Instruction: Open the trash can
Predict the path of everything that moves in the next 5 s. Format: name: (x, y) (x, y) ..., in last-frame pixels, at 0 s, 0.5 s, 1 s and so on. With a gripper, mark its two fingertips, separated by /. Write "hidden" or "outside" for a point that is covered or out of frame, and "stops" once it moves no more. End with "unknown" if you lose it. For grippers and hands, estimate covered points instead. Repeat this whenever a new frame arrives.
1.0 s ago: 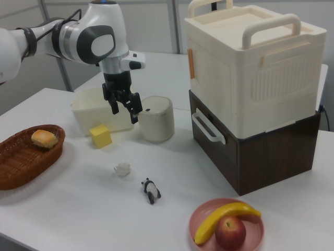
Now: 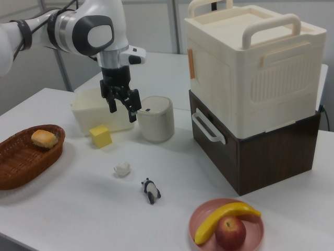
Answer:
small white trash can lid: (154, 105) (154, 105) (154, 105) (154, 105) (154, 105) (154, 105) (154, 105) (154, 105) (154, 105) (155, 103) (156, 96)
gripper: (133, 121)/(115, 112) (132, 120)/(113, 112) (131, 120)/(113, 112) (131, 120)/(112, 113) (131, 120)/(112, 113) (134, 118)/(115, 110) (149, 112)/(136, 107) (158, 106)/(158, 106) (147, 103)/(147, 103) (148, 108)/(148, 108) (144, 99)/(143, 98)

